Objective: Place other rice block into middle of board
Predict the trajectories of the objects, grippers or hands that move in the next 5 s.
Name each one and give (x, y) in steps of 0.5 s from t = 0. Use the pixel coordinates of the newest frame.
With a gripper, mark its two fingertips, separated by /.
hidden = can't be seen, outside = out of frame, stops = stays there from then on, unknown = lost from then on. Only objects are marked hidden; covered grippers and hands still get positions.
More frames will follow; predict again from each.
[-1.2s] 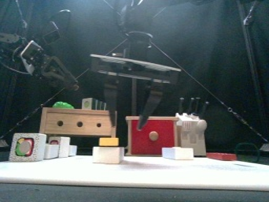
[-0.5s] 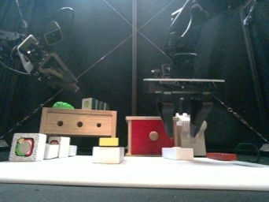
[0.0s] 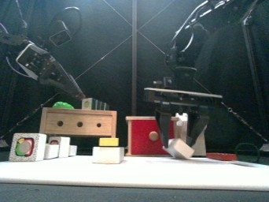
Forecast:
white speckled rice block: (179, 149) (180, 149) (182, 149) (180, 133) (178, 134) (178, 141) (177, 148) (181, 150) (187, 149) (192, 149) (182, 149)
left gripper: (84, 96)/(82, 98) (88, 94)/(85, 96) (88, 99)/(85, 100) (88, 100)/(85, 102) (88, 101)/(85, 103) (88, 101)/(85, 103) stops
right gripper: (166, 148)/(190, 147) (169, 153)/(190, 153) (173, 152)/(188, 152) (171, 136)/(185, 136) (166, 135)/(184, 134) (159, 138)/(184, 138) (153, 142)/(183, 141) (159, 143)/(186, 142) (168, 143)/(190, 141) (177, 144)/(193, 141) (165, 148)/(183, 145)

